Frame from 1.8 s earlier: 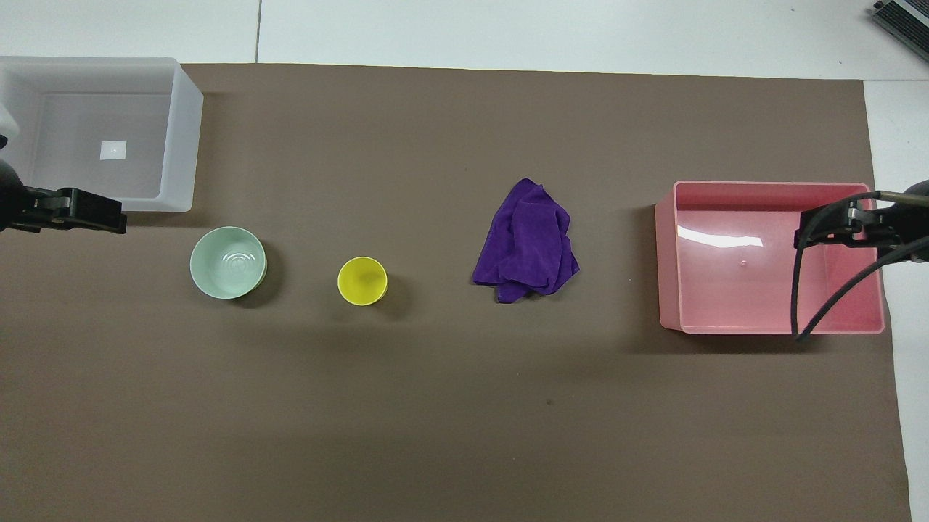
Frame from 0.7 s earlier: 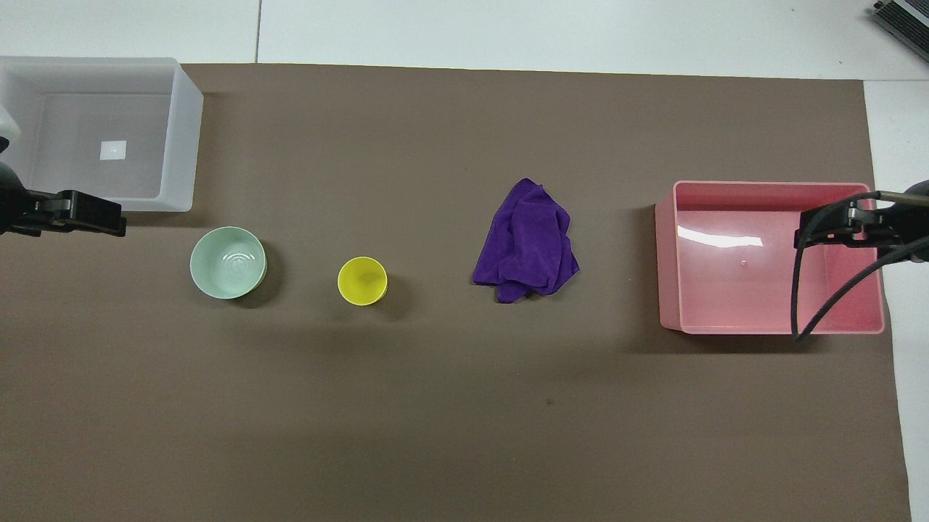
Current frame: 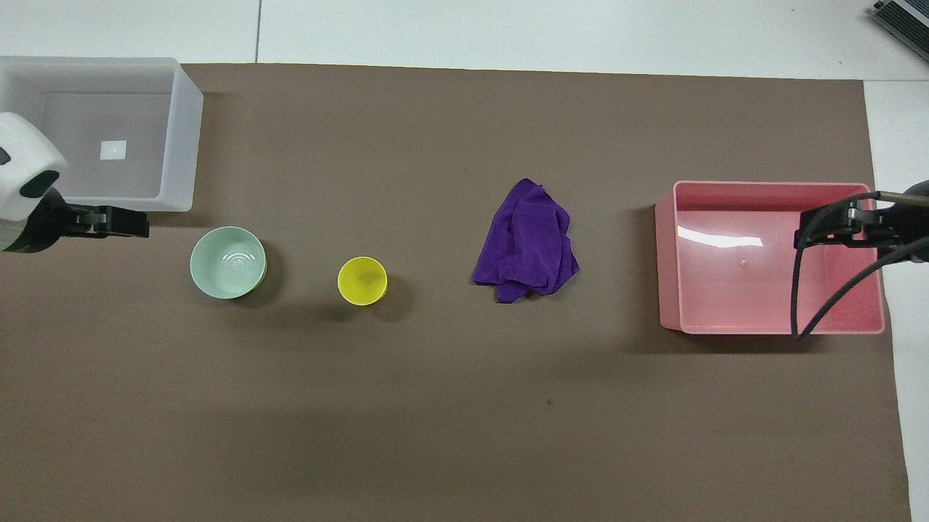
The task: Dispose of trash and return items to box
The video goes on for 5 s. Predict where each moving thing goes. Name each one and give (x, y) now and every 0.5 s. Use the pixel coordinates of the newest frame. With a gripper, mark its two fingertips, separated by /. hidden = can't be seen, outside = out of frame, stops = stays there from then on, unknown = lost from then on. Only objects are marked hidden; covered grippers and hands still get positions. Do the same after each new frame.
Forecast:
pale green bowl: (228, 262) (228, 262) (228, 262) (228, 262) (203, 236) (145, 178) (99, 126) (104, 112) (118, 124) (119, 136) (119, 141)
robot's left gripper: (145, 228)/(76, 228) (201, 251)/(144, 250) (222, 265)/(180, 265) (204, 259)/(198, 259) (135, 204)/(134, 204) (63, 143)/(62, 143) (67, 114)/(66, 114) (73, 121)/(72, 121) (91, 138)/(81, 140) (91, 111)/(35, 118) (95, 127)/(25, 127)
robot's right gripper: (878, 254)/(799, 240) (878, 254)/(799, 240) (878, 254)/(799, 240) (878, 254)/(799, 240) (878, 254)/(799, 240) (878, 254)/(799, 240) (871, 257)/(792, 243) (769, 249)/(700, 240) (632, 239)/(572, 229) (553, 242)/(500, 237) (553, 242)/(502, 244)

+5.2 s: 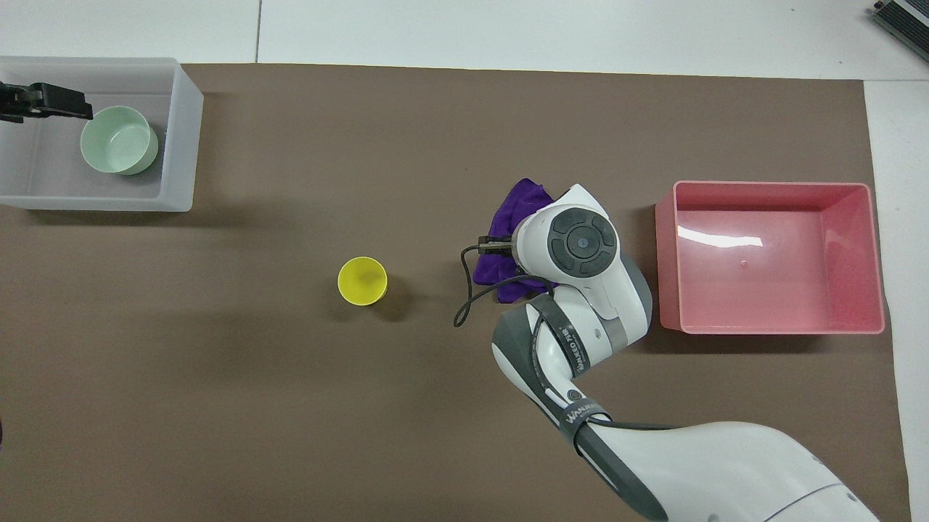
yellow cup: (363, 281) (363, 281) (363, 281) (363, 281) (363, 281) (363, 281) (363, 281) (363, 281) (363, 281) (361, 277) (287, 215)
purple cloth: (527, 244) (528, 245) (530, 246) (547, 251) (575, 250) (709, 238) (763, 239) (762, 256) (744, 263) (736, 263) (736, 264)
robot's left gripper: (99, 135)/(26, 132) (100, 149)/(24, 144) (109, 161)/(29, 152) (100, 177)/(18, 168) (118, 186)/(39, 180) (260, 211)/(190, 205) (348, 254)/(290, 247) (352, 271)/(299, 265) (367, 281)/(326, 275) (348, 276)/(347, 276) (280, 219)/(278, 219)
robot's right gripper: (556, 242)/(506, 244) (544, 249)/(518, 251) (539, 259)/(537, 259) (566, 247)/(563, 247) (614, 246)/(611, 246) (728, 231)/(724, 232) (811, 243)/(808, 244) (785, 258)/(782, 258) (761, 263)/(759, 263) (764, 260)/(743, 262) (793, 248)/(736, 250)

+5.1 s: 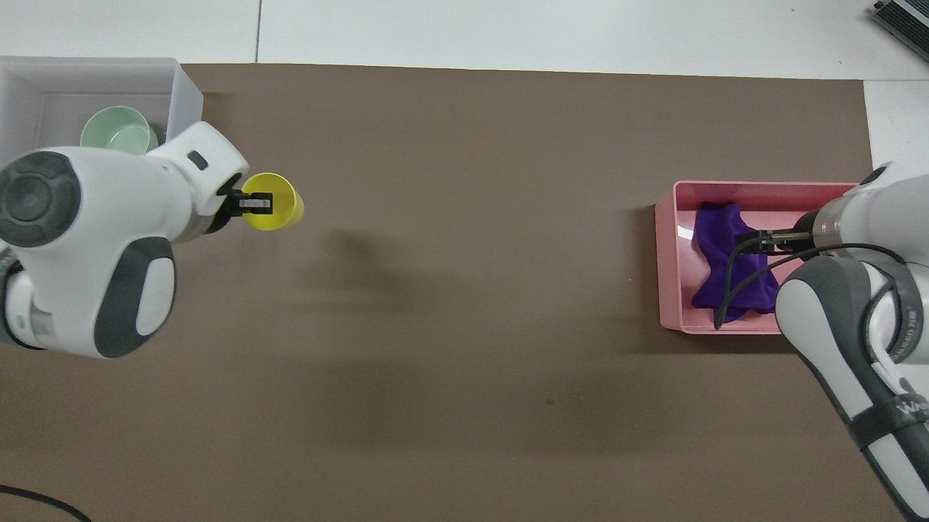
yellow cup: (271, 202) (172, 146) (94, 134) (95, 139) (111, 142) stops
robot's left gripper: (256, 203)/(254, 203) (126, 139)/(124, 139) (65, 139)/(64, 139) (84, 144)/(83, 144) (94, 148)/(92, 149) (106, 140)/(69, 144) (123, 146)/(64, 144) (156, 198)/(88, 192) (120, 195)/(43, 188) (111, 210)/(34, 204) (111, 220)/(35, 214)
robot's right gripper: (797, 247)/(738, 247) (812, 248)/(745, 242) (880, 243)/(801, 234) outside/(864, 245) outside/(861, 250) stops

